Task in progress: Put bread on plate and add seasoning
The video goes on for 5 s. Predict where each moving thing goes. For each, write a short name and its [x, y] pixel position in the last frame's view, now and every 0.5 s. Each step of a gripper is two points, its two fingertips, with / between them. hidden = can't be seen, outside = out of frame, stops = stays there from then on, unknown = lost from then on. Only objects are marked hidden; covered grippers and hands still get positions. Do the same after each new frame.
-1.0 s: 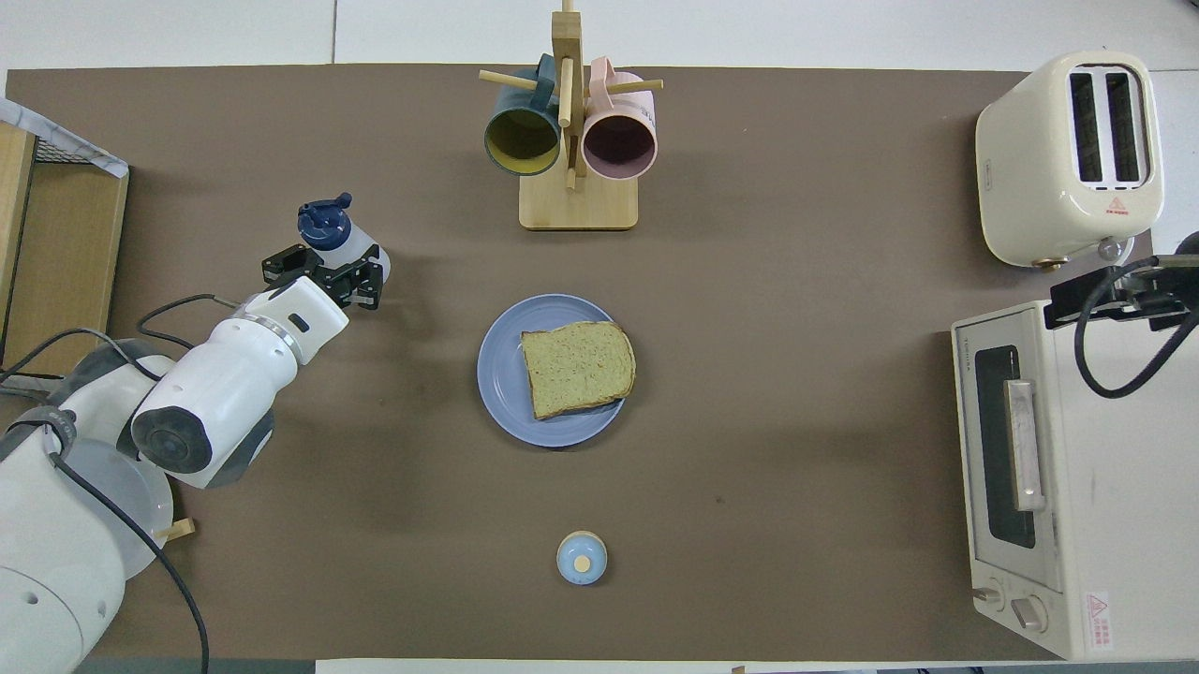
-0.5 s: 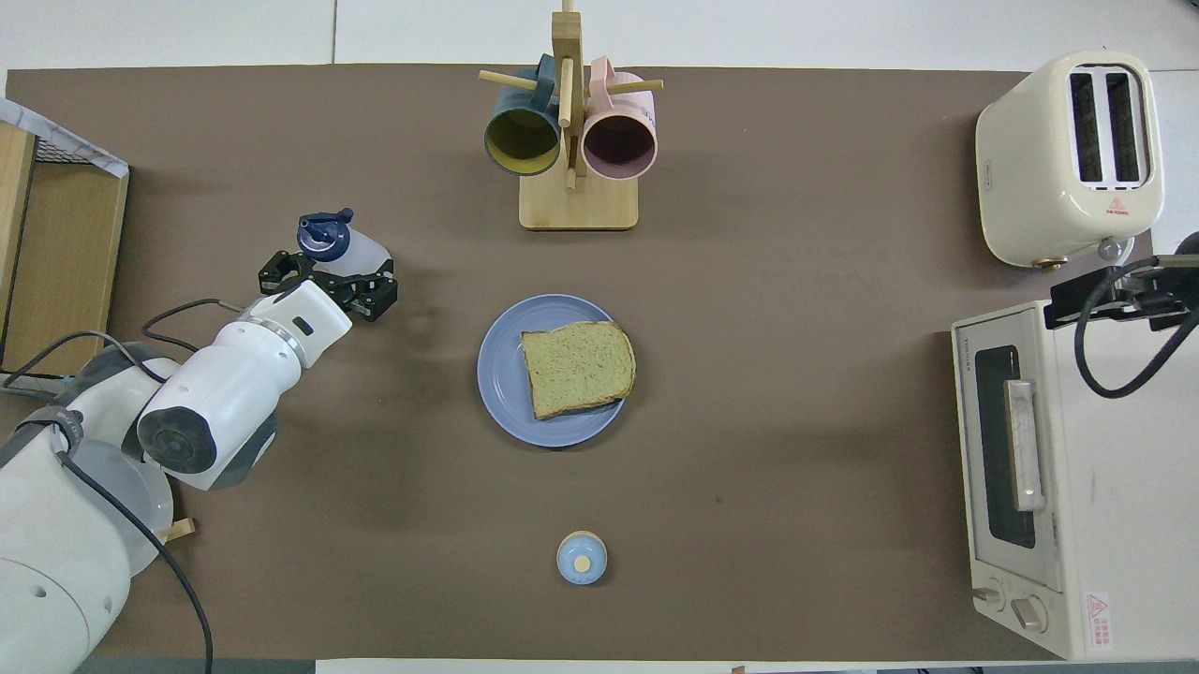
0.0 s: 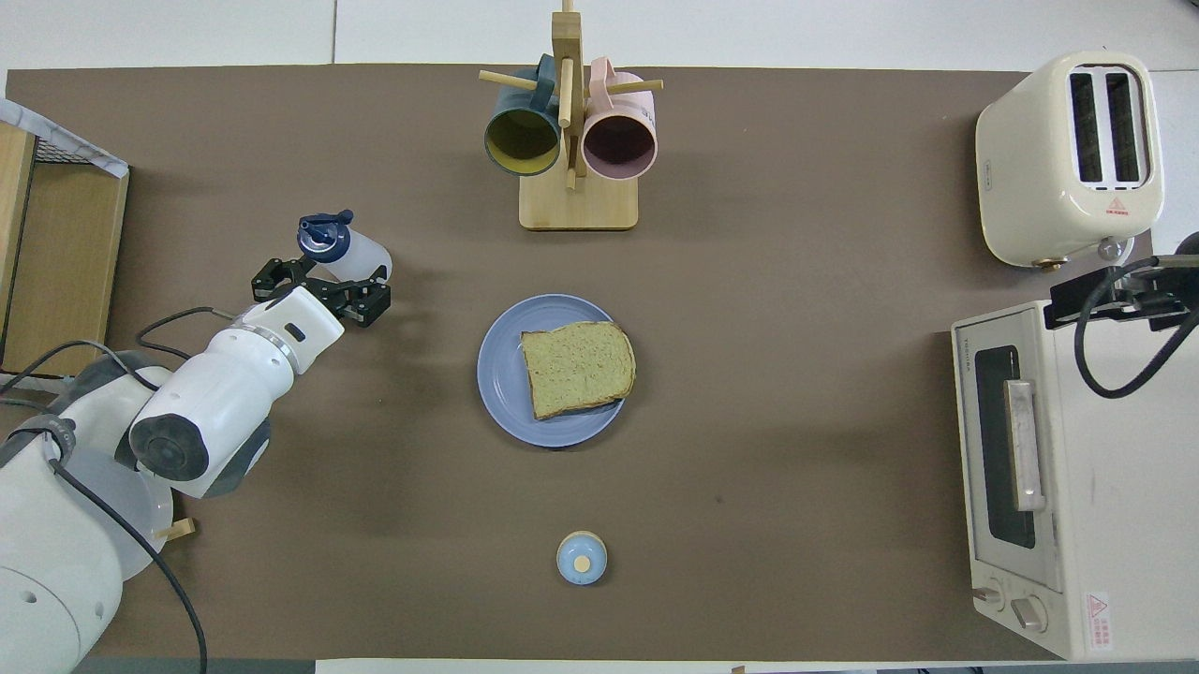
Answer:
robot's left gripper: [375, 265]/[311, 251] [367, 294]/[301, 280] [441, 334]/[377, 314] [484, 331]/[418, 313] [484, 297]/[412, 284] [483, 269]/[406, 263] [480, 230]/[399, 231] [466, 187]/[382, 197] [365, 181]/[273, 184] [150, 266]/[48, 247] [139, 292]/[39, 277]

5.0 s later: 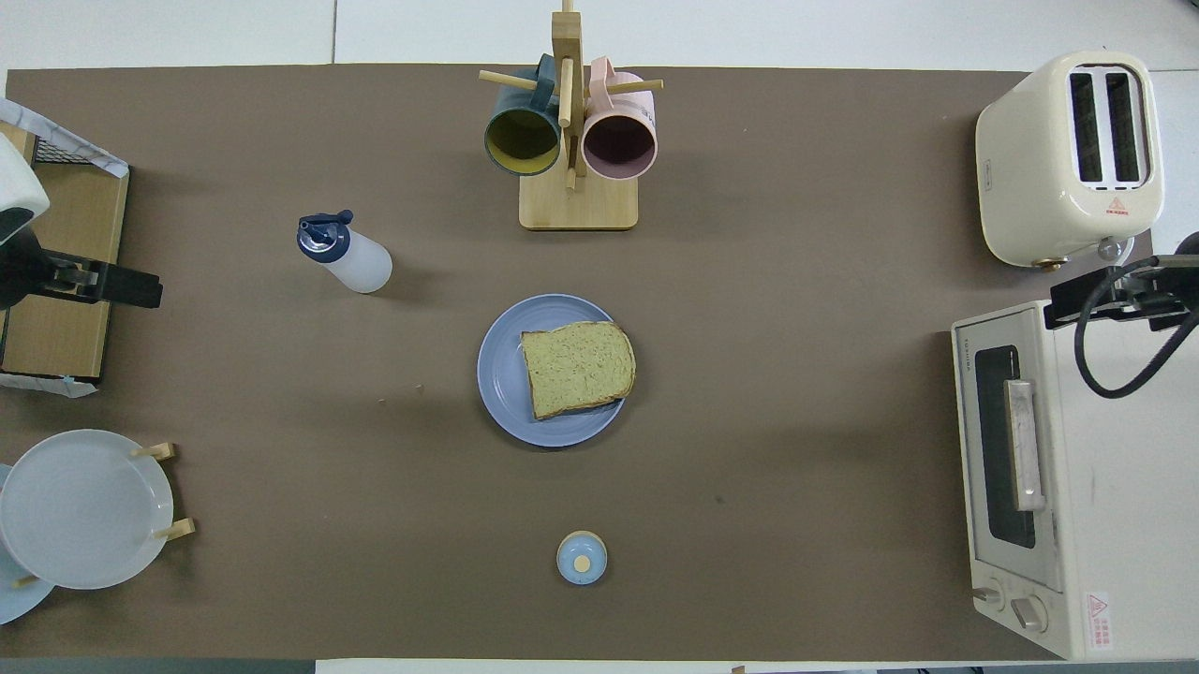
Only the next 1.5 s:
robot's left gripper: [142, 292]/[42, 279] [132, 306]/[23, 303] [109, 302]/[2, 307] [121, 280]/[15, 284]

